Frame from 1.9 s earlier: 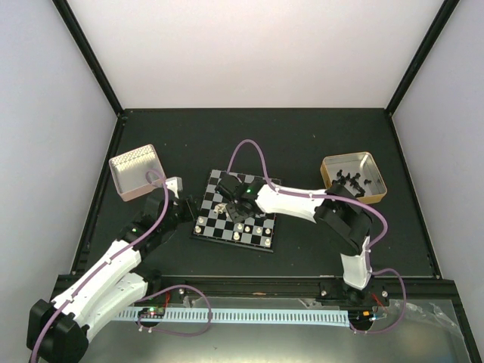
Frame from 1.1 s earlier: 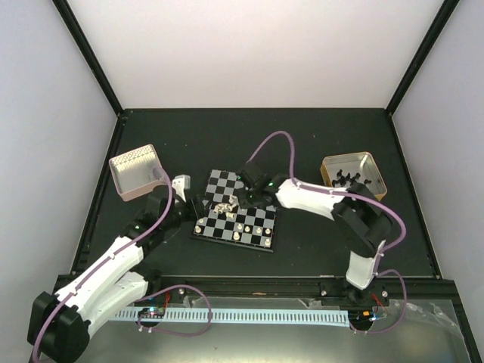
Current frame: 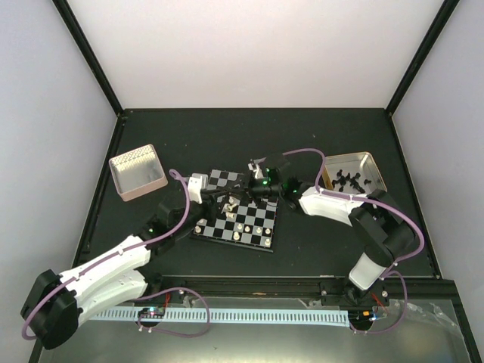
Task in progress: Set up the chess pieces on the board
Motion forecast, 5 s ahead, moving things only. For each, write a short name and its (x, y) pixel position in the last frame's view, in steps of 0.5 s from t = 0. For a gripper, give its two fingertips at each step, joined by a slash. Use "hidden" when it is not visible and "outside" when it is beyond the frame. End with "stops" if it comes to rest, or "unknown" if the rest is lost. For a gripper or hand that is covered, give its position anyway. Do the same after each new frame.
white chess queen: (231, 194) (231, 200) (225, 204) hidden hidden hidden hidden (227, 232) stops
left gripper: (228, 191)/(228, 201) (228, 196)/(228, 200) (224, 203)/(224, 208) (222, 220)/(224, 223) (224, 231)/(227, 232) (225, 231)/(228, 232) (225, 231)/(229, 232) (222, 229)/(229, 231) (213, 204)/(215, 216) (196, 193)/(197, 212) (191, 193)/(191, 215)
right gripper: (231, 188)/(232, 194) (234, 185)/(235, 197) (238, 184)/(242, 197) (253, 181)/(255, 196) (263, 179)/(262, 197) (263, 179)/(262, 197) (262, 179)/(262, 197) (262, 181)/(261, 200) (249, 183)/(251, 201) (230, 189)/(235, 203) (223, 195)/(230, 206)

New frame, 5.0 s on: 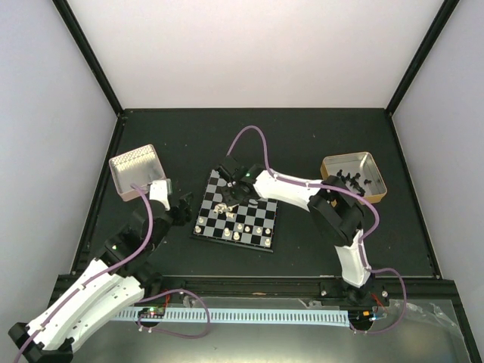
white chess bishop: (231, 207) hidden hidden hidden hidden (234, 191) (233, 201) (233, 203) hidden hidden hidden
left gripper: (191, 193)/(191, 216) (192, 194)/(191, 217) (193, 194)/(192, 217) (193, 194)/(192, 217) (195, 195)/(194, 217) (216, 194)/(210, 213) (231, 197)/(226, 207) (232, 198)/(229, 205) (236, 199)/(236, 202) (243, 198)/(244, 198) (249, 200)/(253, 197)
right gripper: (222, 195)/(230, 206) (225, 206)/(232, 217) (225, 207)/(232, 217) (226, 208)/(231, 216) (228, 208)/(232, 215) (233, 195)/(236, 200) (232, 199)/(232, 205) (236, 199)/(233, 211) (249, 194)/(245, 210) (271, 188)/(267, 205) (289, 182)/(286, 201)

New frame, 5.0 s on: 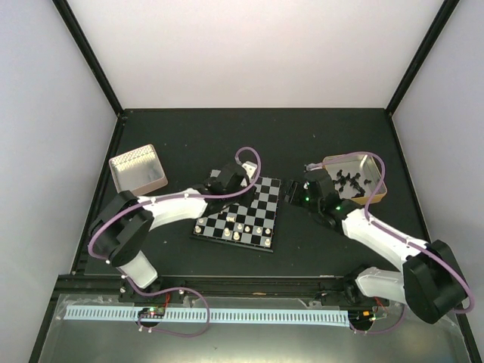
white chess bishop: hidden hidden (250, 203) hidden hidden hidden hidden hidden hidden (246, 237) (246, 237)
left gripper: (249, 201)/(253, 197) (248, 207)/(255, 203) (246, 200)/(256, 201) (246, 204)/(254, 206) (247, 205)/(253, 207) (246, 213)/(251, 214) (245, 227)/(250, 229) (243, 238)/(248, 240) (234, 223)/(237, 231) (226, 209)/(225, 222) (213, 204)/(211, 221)
right gripper: (289, 182)/(286, 201) (289, 183)/(285, 203) (289, 183)/(285, 203) (289, 183)/(285, 203) (289, 183)/(285, 203) (289, 183)/(285, 203) (288, 183)/(285, 203) (286, 184)/(283, 204) (273, 186)/(273, 204) (261, 188)/(262, 205) (240, 201)/(246, 216)

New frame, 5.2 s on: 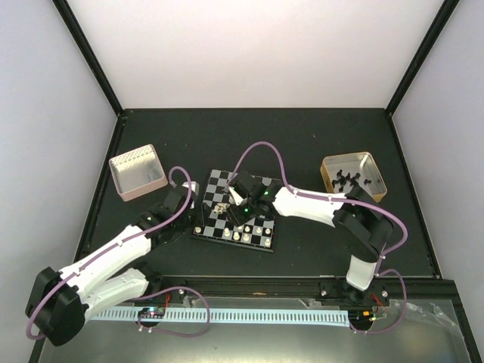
left gripper: (206, 206)/(203, 225) (206, 205)/(204, 225) (206, 205)/(204, 225) (210, 204)/(208, 223) (219, 201)/(216, 216) (223, 199)/(220, 210) (225, 199)/(223, 206) (230, 202)/(229, 207) (249, 224)/(246, 229) (258, 236)/(254, 241) (259, 237)/(255, 242)
right gripper: (228, 211)/(236, 225) (228, 215)/(236, 224) (229, 216)/(234, 222) (231, 212)/(235, 218) (231, 204)/(234, 209) (229, 200)/(231, 205) (231, 199)/(233, 207) (245, 192)/(248, 208) (275, 183)/(274, 202) (282, 182)/(280, 202) (281, 183)/(279, 202)

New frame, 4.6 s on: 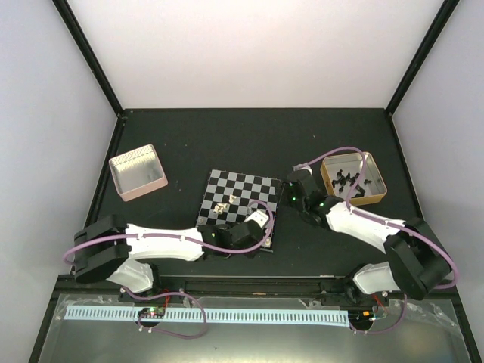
left gripper: (259, 237)/(255, 242) (259, 237)/(255, 242) (260, 237)/(255, 243) (252, 228)/(247, 236) (222, 202)/(219, 218) (199, 197)/(202, 215) (191, 200)/(198, 218) (191, 201)/(197, 219) (191, 201)/(198, 219) (193, 201)/(200, 219) (200, 198)/(205, 214)
right gripper: (282, 182)/(280, 202) (280, 183)/(278, 202) (279, 183)/(277, 203) (276, 182)/(274, 202) (263, 182)/(264, 200) (237, 191)/(242, 208) (224, 197)/(231, 211) (222, 200)/(227, 210) (221, 200)/(225, 209) stops

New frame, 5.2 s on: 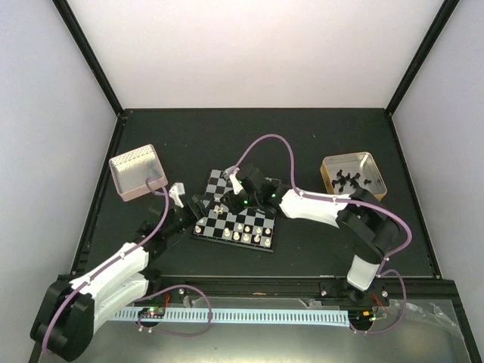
white chess bishop: (221, 203) (214, 201) (212, 205) (209, 213) hidden hidden (216, 232) stops
left gripper: (203, 196)/(208, 212) (213, 194)/(210, 207) (211, 202)/(209, 207) (208, 212)/(207, 217) (213, 229)/(211, 233) (218, 230)/(215, 235) (216, 226)/(212, 234) (208, 218)/(206, 231) (195, 209)/(198, 227) stops
right gripper: (220, 200)/(223, 205) (214, 200)/(216, 204) (220, 197)/(223, 208) (234, 194)/(238, 210) (245, 188)/(249, 208) (245, 188)/(249, 208) (245, 188)/(249, 208) (240, 189)/(245, 206) (232, 190)/(238, 204) stops

